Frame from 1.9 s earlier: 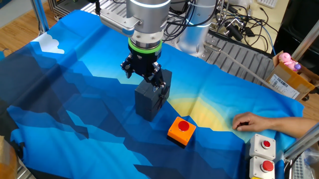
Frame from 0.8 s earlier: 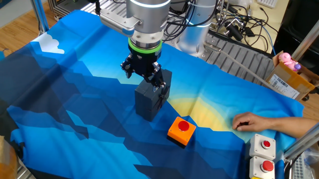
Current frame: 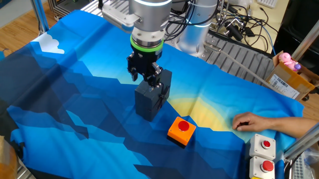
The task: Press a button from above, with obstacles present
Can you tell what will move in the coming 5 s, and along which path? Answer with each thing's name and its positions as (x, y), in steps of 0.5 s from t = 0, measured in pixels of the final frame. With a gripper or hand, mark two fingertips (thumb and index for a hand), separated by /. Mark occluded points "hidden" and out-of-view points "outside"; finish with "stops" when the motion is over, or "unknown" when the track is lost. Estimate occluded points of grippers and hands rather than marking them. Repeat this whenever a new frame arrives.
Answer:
human hand: (238, 129)/(234, 128) (238, 129)/(234, 128) (238, 129)/(234, 128) (238, 129)/(234, 128) (238, 129)/(234, 128) (237, 129)/(233, 128) (224, 112)/(216, 100) (186, 87)/(174, 67) (176, 87)/(163, 67) (216, 107)/(206, 99) (239, 119)/(228, 115)
gripper: (152, 90)/(134, 79) (146, 88)/(141, 85) (144, 87)/(144, 87) (145, 87)/(145, 87) (141, 84)/(141, 84) (134, 81)/(134, 81) (131, 88)/(131, 88) (130, 84)/(130, 84) (135, 81)/(135, 81) (149, 83)/(149, 83) (161, 93)/(161, 93)

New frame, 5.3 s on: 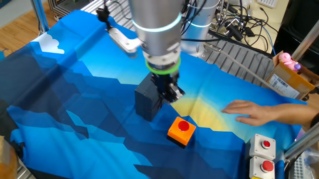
human hand: (236, 119)/(222, 111) (215, 109)/(200, 94) (206, 113)/(189, 94) (207, 117)/(189, 95) (211, 116)/(189, 94) (219, 115)/(201, 100) (232, 115)/(222, 114) (218, 124)/(206, 111) (213, 129)/(198, 110) (228, 129)/(220, 118) (241, 131)/(241, 126)
gripper: (174, 105)/(174, 105) (181, 114)/(181, 114) (178, 118)/(178, 118) (178, 118)/(178, 118) (178, 118)/(178, 118) (179, 118)/(179, 118) (182, 120)/(182, 120) (185, 124)/(185, 124) (186, 125)/(186, 125) (187, 125)/(187, 125) (185, 127)/(185, 127)

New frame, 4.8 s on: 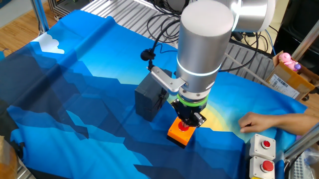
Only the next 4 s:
human hand: (241, 131)/(241, 126) (240, 131)/(240, 127) (239, 131)/(240, 127) (239, 133)/(239, 129) (244, 138)/(241, 136) (248, 134)/(245, 133) (245, 137)/(244, 134) (259, 138)/(251, 134) (269, 139)/(256, 134)
gripper: (186, 126)/(186, 126) (185, 127)/(185, 127) (184, 125)/(184, 125) (177, 124)/(177, 124) (164, 127)/(164, 127) (158, 127)/(158, 127) (152, 118)/(152, 118) (149, 109)/(149, 109) (150, 108)/(150, 108)

